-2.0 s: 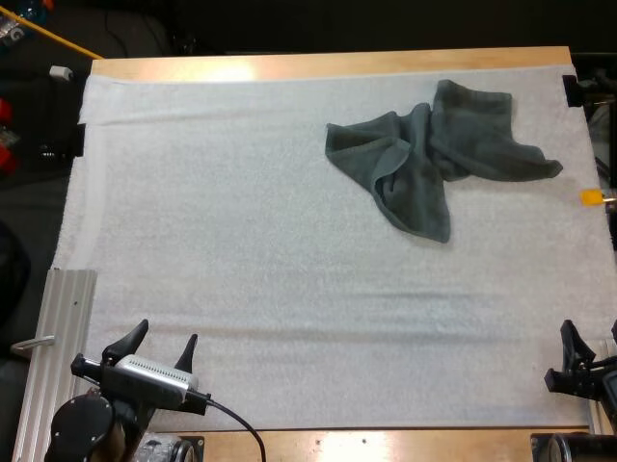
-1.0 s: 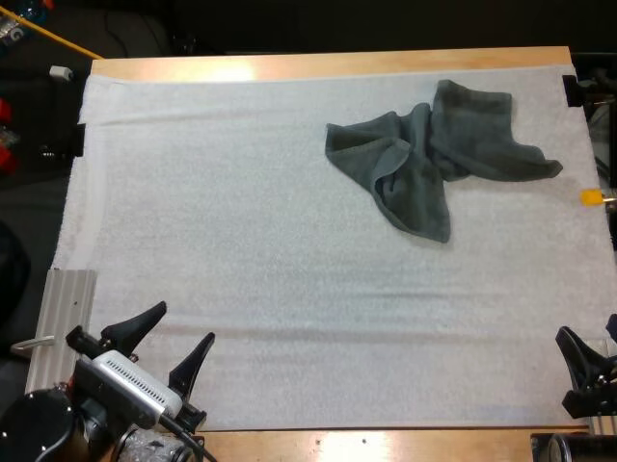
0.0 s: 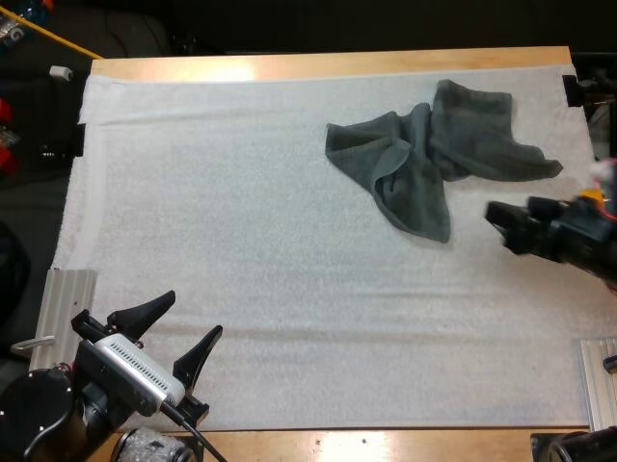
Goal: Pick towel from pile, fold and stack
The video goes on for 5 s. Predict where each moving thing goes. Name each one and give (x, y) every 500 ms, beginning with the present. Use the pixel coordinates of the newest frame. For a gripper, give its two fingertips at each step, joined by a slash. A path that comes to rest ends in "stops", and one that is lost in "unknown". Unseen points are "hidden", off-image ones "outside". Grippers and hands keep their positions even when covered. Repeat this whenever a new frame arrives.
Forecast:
dark green towel: (397, 169) (397, 169) (397, 169) (397, 169) (399, 166) (393, 169) (358, 253) (329, 265) (336, 269) stops
robot's left gripper: (179, 299)/(220, 329) (180, 305)/(221, 334) (181, 326)/(221, 353) (189, 335)/(226, 361) (191, 336)/(228, 363) (191, 335)/(228, 362) (191, 335)/(228, 362) (191, 335)/(228, 362) (191, 335)/(228, 362) (191, 337)/(228, 364) (189, 361)/(225, 386)
robot's right gripper: (491, 208)/(533, 189) (396, 181)/(435, 171) (384, 186)/(420, 183) (380, 177)/(415, 173) (412, 178)/(413, 177) (418, 131)/(419, 130) (366, 243)/(368, 242) (309, 224)/(319, 220) (321, 226)/(356, 207) (335, 286)/(365, 261) (313, 331)/(336, 307)

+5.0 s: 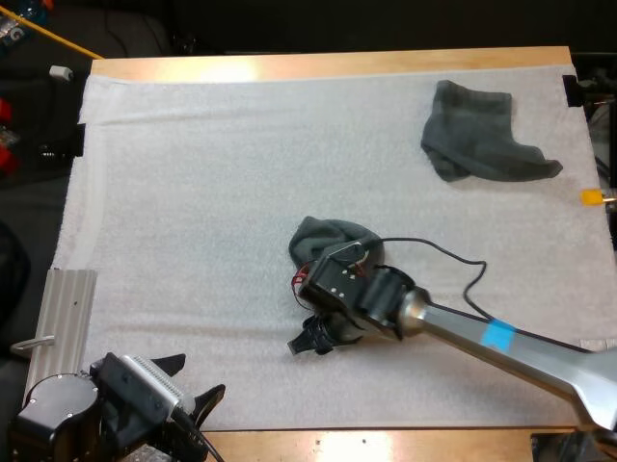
dark green towel: (336, 269) (336, 269) (332, 270) (308, 272) (308, 265) (326, 262) (306, 309) (286, 307) stops
robot's left gripper: (189, 361)/(225, 386) (187, 371)/(224, 394) (187, 371)/(224, 394) (187, 371)/(224, 394) (187, 371)/(224, 394) (187, 371)/(224, 394) (187, 371)/(224, 394) (187, 371)/(224, 394) (187, 371)/(224, 395) (187, 371)/(224, 395) (180, 377)/(218, 397)
robot's right gripper: (313, 331)/(336, 307) (322, 330)/(344, 308) (334, 309)/(335, 308) (300, 216)/(302, 215) (311, 192)/(312, 191) (319, 204)/(321, 202) (254, 255)/(255, 253) (222, 254)/(232, 243) (274, 285)/(300, 254) (337, 259)/(366, 235) (352, 271)/(381, 253)

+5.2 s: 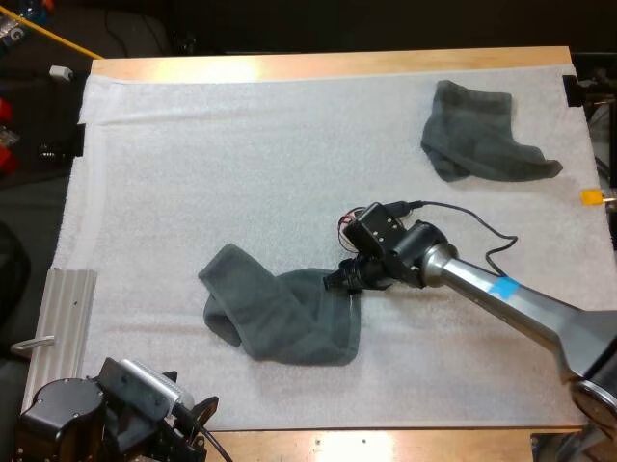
dark green towel: (284, 310) (284, 310) (284, 310) (311, 288) (337, 266) (358, 248) stops
robot's left gripper: (180, 378)/(218, 397) (180, 378)/(218, 397) (180, 378)/(218, 397) (180, 378)/(218, 397) (181, 373)/(219, 392) (200, 359)/(235, 383) (257, 317)/(287, 347) (343, 309)/(367, 345) (392, 329)/(414, 364) (392, 321)/(416, 351) (392, 298)/(419, 324)
robot's right gripper: (349, 273)/(376, 256) (340, 277)/(363, 262) (354, 267)/(355, 267) (405, 185)/(406, 185) (415, 200)/(433, 189) (428, 207)/(462, 186) (455, 230)/(494, 213) (490, 225)/(534, 215) (504, 220)/(544, 215) (501, 220)/(541, 215) (502, 226)/(542, 221)

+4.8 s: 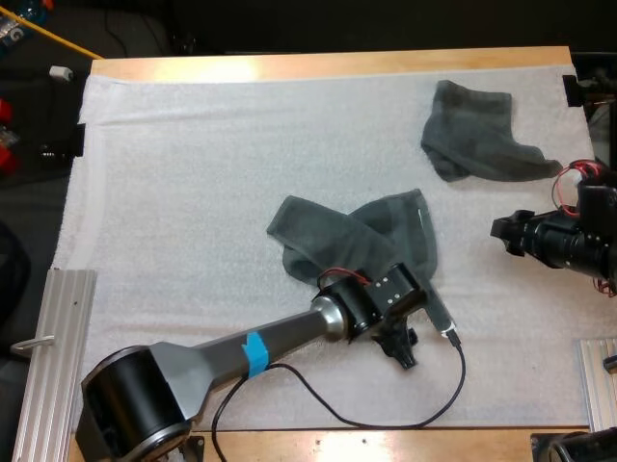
dark green towel: (358, 248) (358, 249) (358, 250) (350, 255) (340, 270) (334, 277) (335, 278) (338, 279) (341, 280) (352, 301) (370, 339)
robot's left gripper: (406, 311)/(430, 340) (392, 302)/(419, 326) (395, 312)/(403, 319) (369, 308)/(372, 312) (316, 331)/(319, 335) (302, 337)/(306, 341) (303, 338)/(307, 342) (306, 343)/(310, 346) (307, 337)/(310, 340) (322, 314)/(326, 318) (305, 355)/(309, 359)
robot's right gripper: (501, 223)/(541, 218) (502, 227)/(542, 221) (502, 227)/(542, 222) (498, 229)/(537, 223) (477, 273)/(510, 271) (431, 280)/(458, 279) (410, 273)/(433, 277) (411, 274)/(418, 276) (419, 250)/(421, 250) (468, 242)/(470, 242) (471, 294)/(473, 294)

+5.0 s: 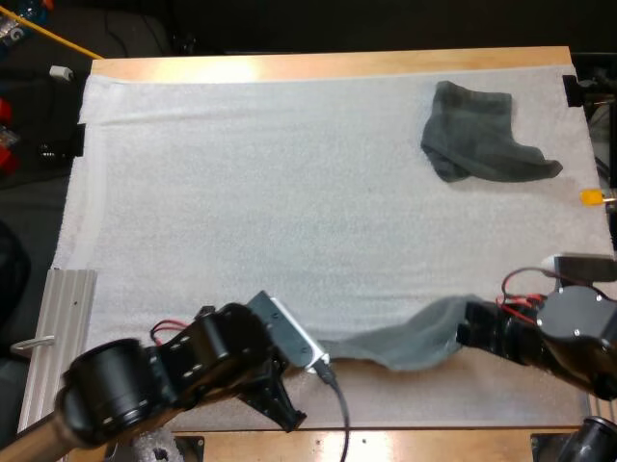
dark green towel: (371, 342) (349, 355) (345, 326) (344, 311) (344, 307) (344, 305) stops
robot's left gripper: (302, 356)/(307, 360) (292, 335)/(297, 338) (297, 250)/(301, 252) (288, 240)/(292, 241) (292, 241)/(296, 243) (275, 215)/(312, 231) (244, 246)/(286, 263) (205, 308)/(250, 324) (202, 345)/(246, 358) (205, 348)/(248, 361) (205, 349)/(248, 362)
robot's right gripper: (471, 298)/(473, 297) (437, 303)/(438, 303) (423, 230)/(424, 230) (414, 226)/(415, 227) (399, 213)/(410, 215) (394, 192)/(433, 190) (426, 245)/(469, 237) (434, 323)/(477, 302) (426, 359)/(467, 343) (423, 362)/(445, 357) (432, 362)/(439, 360)

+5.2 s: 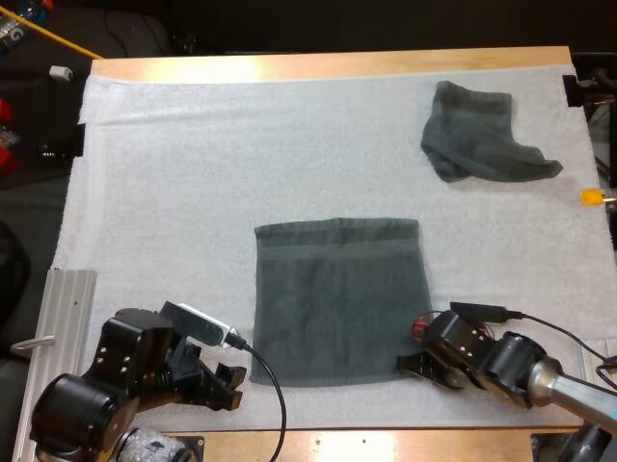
robot's left gripper: (208, 351)/(251, 363) (235, 358)/(273, 367) (251, 356)/(288, 362) (257, 360)/(293, 364) (267, 368)/(301, 368) (278, 368)/(289, 369) (277, 374)/(277, 374) (263, 387)/(264, 387) (277, 321)/(277, 320) (266, 285)/(266, 285) (261, 278)/(274, 273)
robot's right gripper: (433, 359)/(434, 359) (435, 357)/(435, 356) (435, 357)/(435, 357) (435, 357)/(435, 357) (434, 357)/(435, 357) (434, 357)/(435, 357) (429, 347)/(430, 347) (433, 352)/(434, 352) (415, 296)/(416, 296) (426, 259)/(426, 259) (403, 232)/(424, 242)

